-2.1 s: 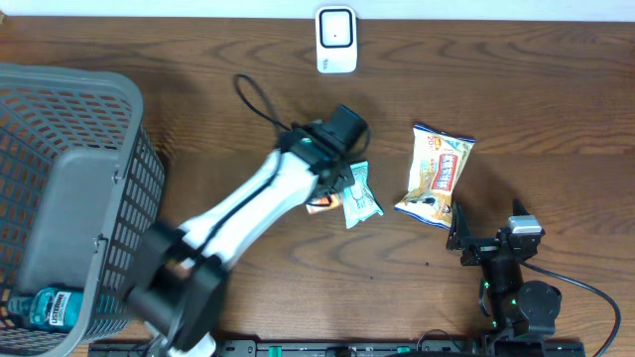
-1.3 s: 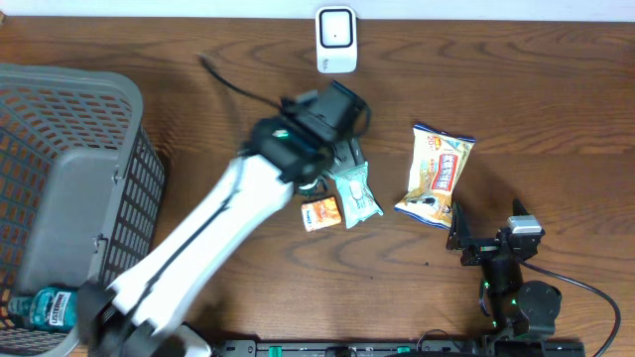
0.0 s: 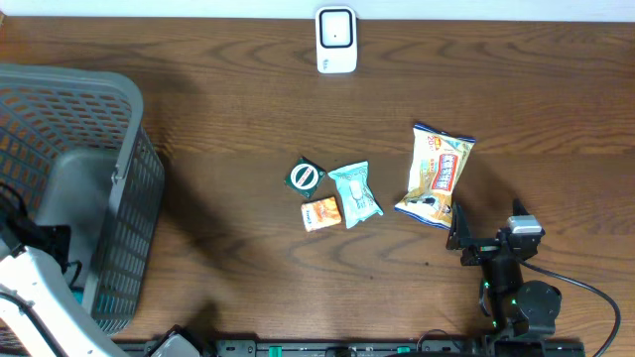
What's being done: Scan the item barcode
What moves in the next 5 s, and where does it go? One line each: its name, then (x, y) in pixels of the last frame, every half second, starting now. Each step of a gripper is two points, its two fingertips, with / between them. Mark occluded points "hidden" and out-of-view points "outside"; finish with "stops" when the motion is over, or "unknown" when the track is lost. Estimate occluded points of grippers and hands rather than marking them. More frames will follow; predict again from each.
blue Listerine mouthwash bottle: (49, 308) (49, 308) (57, 298) (64, 289) (68, 280) (69, 276) (64, 255) (87, 184) (154, 127) (253, 162) (269, 185)
left gripper: (42, 256)/(58, 296) (52, 275)/(55, 315) (58, 269)/(54, 309) (65, 263)/(56, 302) (73, 256)/(60, 294) (75, 254)/(62, 291) (67, 234)/(52, 270) (94, 164)/(72, 203) (156, 114)/(149, 142) (233, 164)/(273, 158) (249, 188)/(289, 183)

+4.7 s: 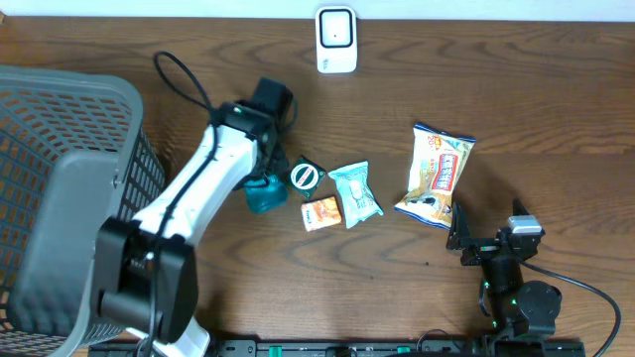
blue Listerine mouthwash bottle: (261, 172) (273, 192) stops
left gripper: (242, 175)/(282, 169) (253, 195)/(293, 190) (212, 49)/(291, 48) (156, 54)/(250, 60) (95, 115)/(193, 126) (30, 245)/(121, 243) (6, 301)/(59, 292) (0, 305)/(36, 289) (0, 297)/(40, 280) stops
right gripper: (456, 202)/(517, 200) (456, 202)/(517, 200) (456, 202)/(517, 200) (456, 202)/(517, 200) (451, 205)/(507, 201) (427, 218)/(458, 207) (440, 219)/(448, 211) (441, 208)/(457, 198) (417, 197)/(454, 193) (415, 181)/(458, 186) (418, 176)/(459, 183)

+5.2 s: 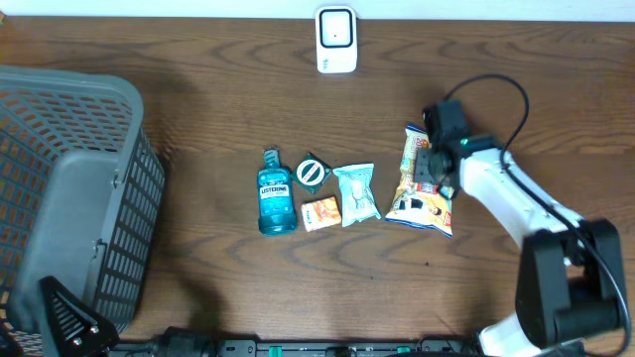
yellow snack bag with blue edges: (426, 181) (429, 185) (433, 189) (442, 178) (389, 204) (378, 201) (368, 197) (361, 195) (361, 195) (365, 182) (381, 146)
left gripper: (0, 297)/(43, 278) (0, 297)/(43, 278) (0, 297)/(43, 278) (0, 297)/(43, 278) (0, 297)/(43, 278) (26, 274)/(77, 257) (53, 250)/(112, 236) (97, 226)/(159, 217) (167, 199)/(224, 202) (175, 203)/(229, 206) (176, 214)/(232, 212)
right gripper: (415, 178)/(456, 184) (401, 182)/(449, 186) (387, 185)/(442, 188) (413, 180)/(446, 177) (368, 202)/(375, 198) (363, 203)/(370, 200) (358, 205)/(366, 201) (355, 206)/(363, 203) (354, 206)/(362, 203) (359, 193)/(366, 191) (370, 150)/(377, 146)

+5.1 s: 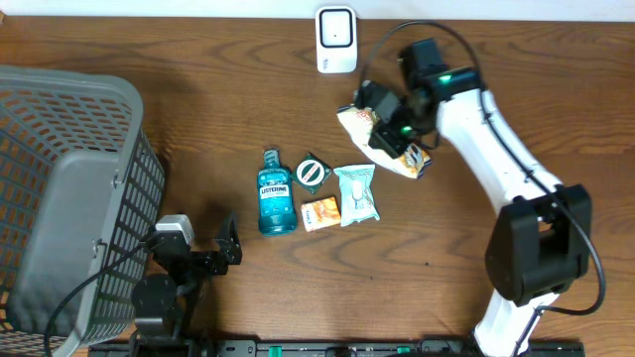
yellow snack bag with blue edges: (384, 141) (383, 92) (388, 54) (410, 60) (542, 67) (602, 111) (623, 171) (632, 198) stops
right gripper: (371, 143)/(379, 139) (366, 102)/(376, 97) (367, 65)/(377, 61) (383, 66)/(393, 62) (521, 64)/(531, 63) outside outside outside (343, 141)/(391, 141) (330, 171)/(375, 173) (330, 194)/(370, 194)

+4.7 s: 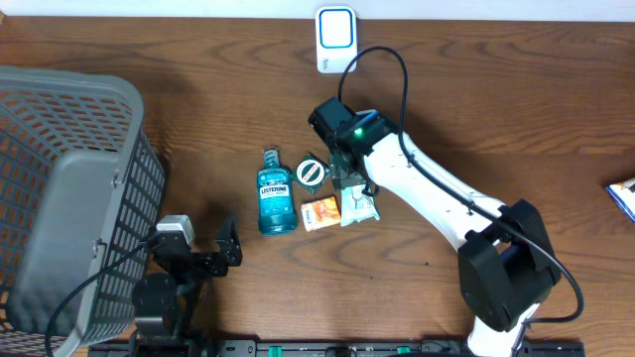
small orange tissue pack: (320, 214) (320, 219) (321, 222) (321, 224) stops
light teal wipes packet: (357, 194) (357, 194) (357, 194) (364, 192) (373, 191) (369, 208) (362, 217) (353, 211) (345, 203) (346, 207) (349, 197)
right gripper: (337, 186)/(375, 190) (324, 201)/(366, 197) (322, 210)/(364, 199) (341, 212)/(371, 194) (352, 215)/(376, 191) (357, 221)/(371, 209) (355, 223)/(362, 219) (348, 217)/(353, 214) (341, 210)/(346, 207) (342, 216)/(347, 212) (345, 206)/(350, 202)

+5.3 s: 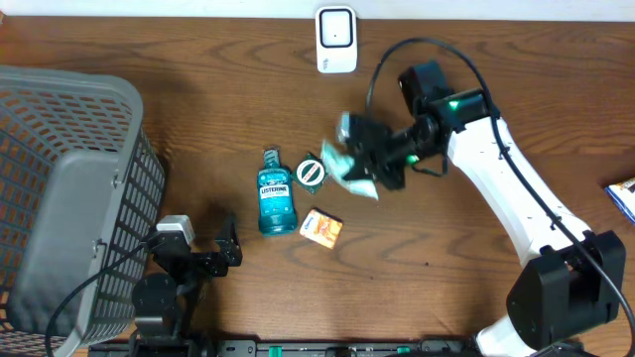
light teal wipes packet: (348, 171) (365, 116) (390, 78) (456, 78) (522, 78) (586, 114) (611, 140) stops
right gripper: (343, 178)/(349, 175) (361, 122)/(367, 117) (384, 82)/(391, 77) (449, 77)/(456, 74) (514, 73)/(522, 71) (580, 104)/(588, 102) (585, 108)/(600, 110) (548, 79)/(573, 89) (332, 143)/(355, 145) (296, 179)/(320, 186) (288, 182)/(314, 196)

